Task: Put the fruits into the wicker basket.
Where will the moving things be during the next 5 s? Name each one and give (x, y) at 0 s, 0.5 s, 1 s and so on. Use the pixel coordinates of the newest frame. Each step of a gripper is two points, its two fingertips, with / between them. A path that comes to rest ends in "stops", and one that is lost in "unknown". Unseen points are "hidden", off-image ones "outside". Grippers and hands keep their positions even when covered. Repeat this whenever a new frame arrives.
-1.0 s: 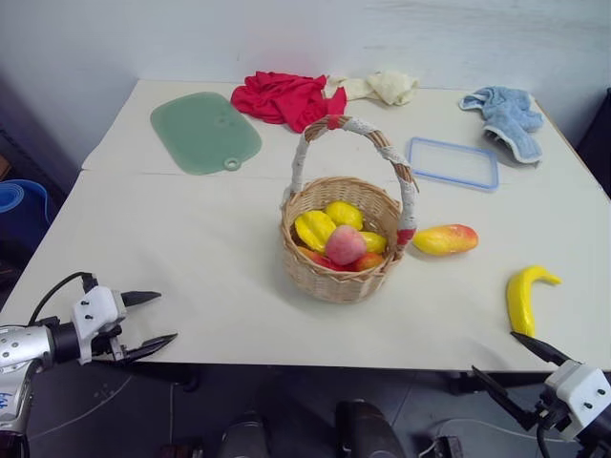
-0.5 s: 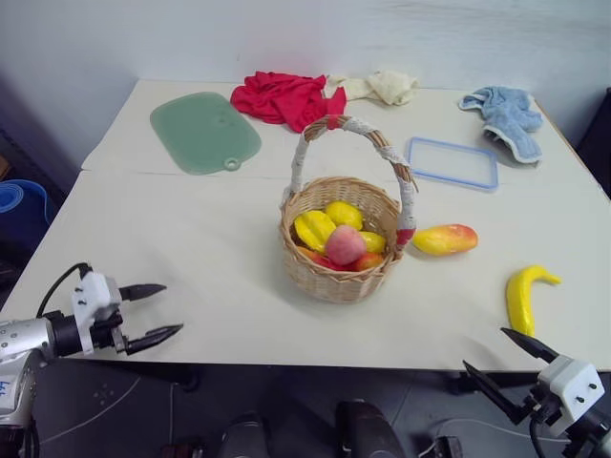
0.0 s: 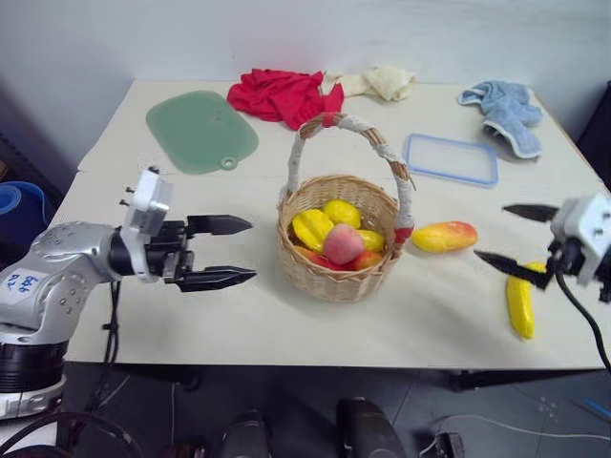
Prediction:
yellow-red mango: (444, 237) (446, 235) (450, 233) (417, 142) (341, 201) (355, 206) (333, 208) (335, 208) (347, 205) stops
yellow banana: (524, 296) (525, 295) (528, 295) (524, 290) hidden (549, 312) (518, 292) (524, 296) (534, 298) (473, 279) (332, 234)
wicker fruit basket: (343, 219) (344, 217) (347, 216) (341, 215) (345, 216) (361, 218) (338, 219) (341, 220) (352, 217) stops
left gripper: (253, 225)/(258, 273) (261, 210)/(268, 259) (264, 202)/(272, 251) (262, 208)/(271, 255) (259, 216)/(270, 260) (270, 224)/(280, 270) (290, 243)/(292, 295) (294, 251)/(295, 302) (290, 252)/(295, 304) (277, 245)/(283, 295) (257, 241)/(265, 285)
right gripper: (501, 208)/(474, 251) (465, 216)/(448, 256) (447, 221)/(435, 252) (415, 137)/(405, 165) (357, 145)/(351, 172) (507, 238)/(511, 270) outside (584, 312)/(537, 318) (526, 302)/(513, 315) (483, 291)/(470, 302) (361, 257)/(347, 279)

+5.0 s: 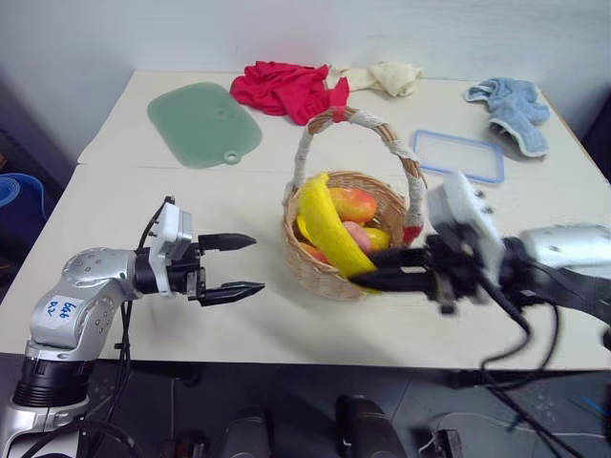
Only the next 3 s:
yellow-red mango: (344, 205) (347, 203) (348, 203) (341, 207) (346, 214) (526, 165) (570, 207)
yellow banana: (332, 234) (313, 223) (315, 225) (307, 228) (308, 233) (475, 168) (527, 198)
wicker fruit basket: (349, 217) (350, 215) (355, 213) (346, 217) (348, 222) (516, 172) (548, 216)
left gripper: (257, 241)/(265, 285) (253, 232)/(265, 277) (250, 228)/(264, 273) (257, 235)/(266, 281) (261, 246)/(268, 293) (281, 239)/(284, 285) (293, 230)/(295, 277)
right gripper: (361, 257)/(347, 279) (328, 223)/(312, 256) (433, 249)/(414, 286) (432, 212)/(410, 243) (393, 221)/(388, 230) (579, 184)/(571, 188) (608, 226)/(602, 234)

